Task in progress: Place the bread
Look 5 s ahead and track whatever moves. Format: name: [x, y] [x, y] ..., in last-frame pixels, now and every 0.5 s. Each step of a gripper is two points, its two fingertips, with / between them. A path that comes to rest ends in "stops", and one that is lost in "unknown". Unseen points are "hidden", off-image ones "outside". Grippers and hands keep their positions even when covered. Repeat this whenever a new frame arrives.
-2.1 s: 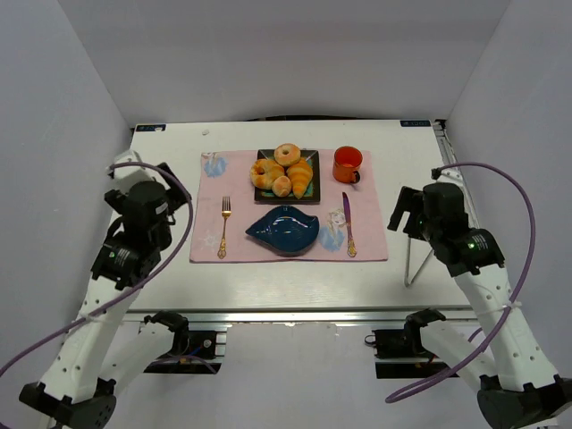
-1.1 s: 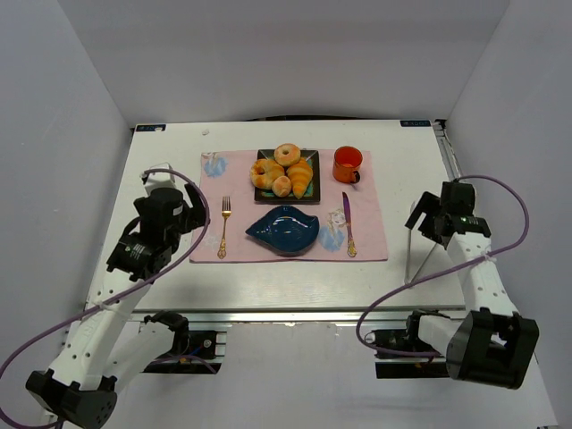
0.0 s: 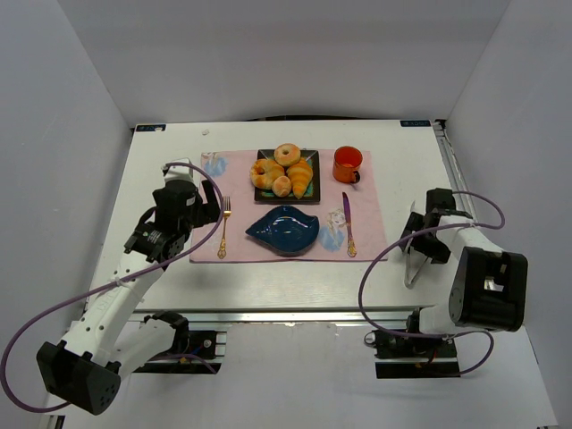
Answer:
metal tongs: [422, 242] [417, 240] [424, 226] [420, 203] [375, 192] [334, 187] [322, 189] [317, 192] [318, 194] [320, 192] [325, 197]
robot's left gripper: [184, 210]/[215, 205] [183, 210]/[214, 204] [183, 212]/[214, 206] [183, 209]/[214, 204] [182, 202]/[213, 196] [175, 202]/[206, 194] [174, 203]/[206, 195] [173, 205]/[205, 197] stops
robot's right gripper: [406, 250]/[432, 261] [405, 247]/[425, 255] [412, 240]/[425, 246] [423, 212]/[438, 219] [361, 199]/[375, 199] [319, 196]/[334, 195] [314, 199]/[329, 198] [312, 203]/[327, 203] [315, 206]/[319, 206] [318, 203]/[320, 203] [323, 202]/[326, 202]

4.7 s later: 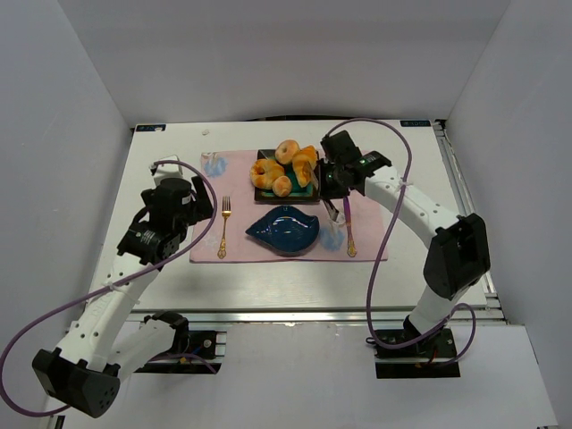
metal tongs: [322, 189] [326, 202] [318, 233] [317, 239] [321, 241] [326, 243] [325, 244] [325, 242] [324, 241] [375, 219] [417, 218]
striped croissant: [305, 165] [304, 175] [283, 207] [275, 216] [276, 220] [283, 224] stops
robot's right gripper: [319, 197]/[321, 197] [327, 206]/[330, 206] [316, 242]/[318, 241] [319, 253]/[321, 251] [324, 244]/[326, 243] [326, 249]/[328, 248] [325, 252]/[329, 248] [324, 254]/[333, 246] [324, 252]/[336, 242] [356, 207]/[374, 201] [416, 228]/[433, 235]

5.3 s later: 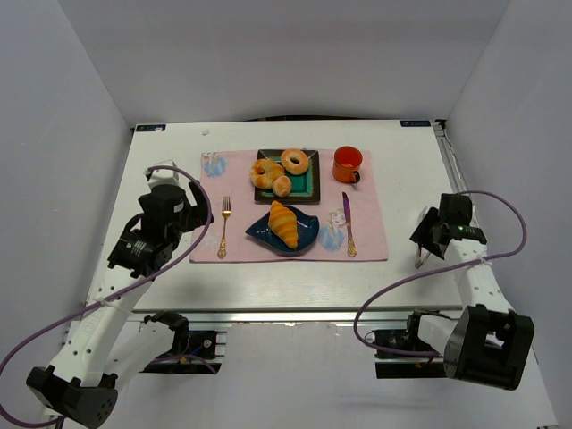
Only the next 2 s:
metal tongs: [429, 234] [421, 247] stops
robot's right gripper: [416, 240]/[432, 249] [410, 251]/[428, 262] [410, 238]/[434, 253] [410, 197]/[436, 208] [406, 214]/[432, 226]

